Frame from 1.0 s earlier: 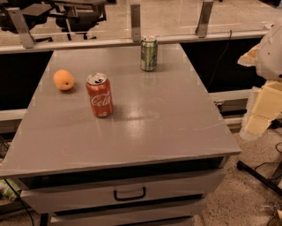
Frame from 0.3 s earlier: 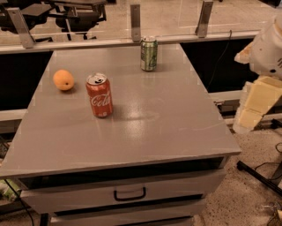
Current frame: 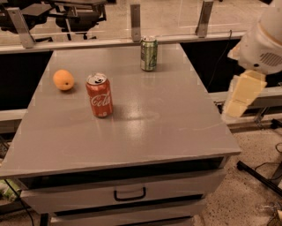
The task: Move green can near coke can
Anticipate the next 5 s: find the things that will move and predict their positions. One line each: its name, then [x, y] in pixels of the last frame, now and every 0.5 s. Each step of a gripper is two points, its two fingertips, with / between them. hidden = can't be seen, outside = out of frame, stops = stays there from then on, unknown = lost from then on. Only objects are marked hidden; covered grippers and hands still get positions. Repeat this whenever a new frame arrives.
robot gripper with yellow fingers: [227, 120]/[230, 55] [211, 102]/[221, 48] [195, 88]/[210, 43] [179, 77]/[197, 38] [164, 69]/[185, 34] [156, 64]/[176, 31] [149, 60]/[169, 29] [144, 59]/[164, 29] [138, 58]/[159, 29] [139, 57]/[156, 33] [141, 55]/[152, 39]

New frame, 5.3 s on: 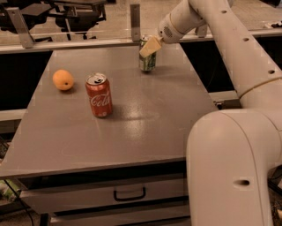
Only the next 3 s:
green soda can: [148, 53] [145, 57] [140, 66] [134, 76] [129, 84] [127, 89] [127, 93]
robot gripper with yellow fingers: [142, 54]/[149, 43] [141, 59]/[148, 46] [137, 69]/[144, 53] [132, 80]/[138, 61] [129, 88]/[135, 67] [127, 94]/[132, 71] [128, 99]/[132, 72]

